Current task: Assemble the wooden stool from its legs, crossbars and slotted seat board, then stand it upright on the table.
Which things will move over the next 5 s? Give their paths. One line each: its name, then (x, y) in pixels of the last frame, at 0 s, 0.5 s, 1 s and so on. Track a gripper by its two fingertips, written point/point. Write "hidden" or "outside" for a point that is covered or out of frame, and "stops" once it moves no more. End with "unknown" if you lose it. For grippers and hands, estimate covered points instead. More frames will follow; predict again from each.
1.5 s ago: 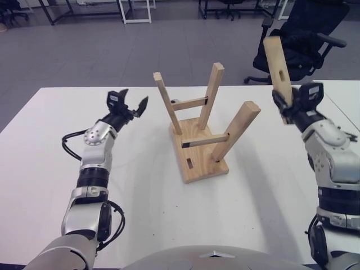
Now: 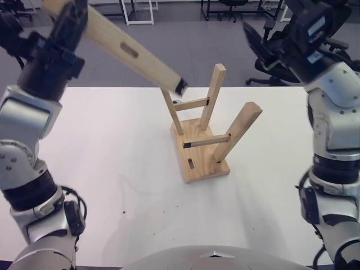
wooden stool leg with slot: (115, 44) (124, 78) (132, 113) (143, 133) (157, 129) (168, 126) (171, 125) (170, 124) (170, 124) (137, 120) (142, 118)
wooden stool assembly: (202, 130) (195, 129) (187, 128) (184, 126) (187, 125) (196, 123) (199, 123) (199, 123) (199, 123) (179, 137) (182, 137)
left gripper: (52, 13)/(82, 0) (73, 53)/(99, 42) (94, 93)/(115, 84) (116, 115)/(133, 108) (138, 109)/(154, 104) (153, 105)/(168, 102) (153, 85)/(175, 88) (124, 51)/(156, 57) (89, 14)/(131, 22) (67, 132)/(97, 130) (118, 155)/(139, 164)
right gripper: (243, 22)/(282, 0) (229, 76)/(258, 56) (216, 130)/(234, 113) (201, 139)/(218, 123) (186, 82)/(214, 66) (182, 112)/(190, 94) (176, 115)/(186, 92) (202, 101)/(219, 82) (236, 84)/(259, 73) (244, 32)/(278, 13) (222, 147)/(234, 135)

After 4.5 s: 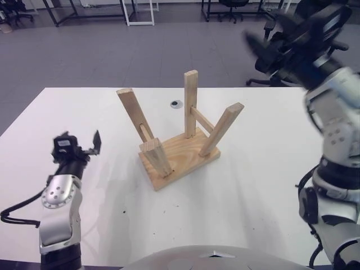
wooden stool leg with slot: (137, 120) (142, 118) (163, 114) (164, 120) (165, 135) (165, 150) (165, 154) (161, 143) (156, 129) (151, 118) (151, 120)
wooden stool assembly: (179, 137) (182, 137) (193, 138) (194, 142) (193, 146) (193, 150) (192, 151) (194, 146) (197, 140) (197, 135) (192, 132)
left gripper: (67, 132)/(97, 130) (118, 155)/(139, 164) (122, 154)/(142, 162) (133, 163)/(152, 171) (128, 162)/(147, 173) (122, 162)/(141, 175) (136, 164)/(146, 186) (137, 149)/(144, 163) (133, 129)/(139, 131) (125, 112)/(130, 103) (103, 104)/(107, 97)
right gripper: (244, 32)/(278, 13) (222, 147)/(234, 135) (230, 165)/(243, 151) (233, 172)/(244, 158) (238, 176)/(247, 159) (243, 180)/(250, 161) (232, 187)/(235, 165) (241, 170)/(243, 155) (256, 146)/(259, 141) (268, 126)/(271, 128) (268, 115)/(271, 119)

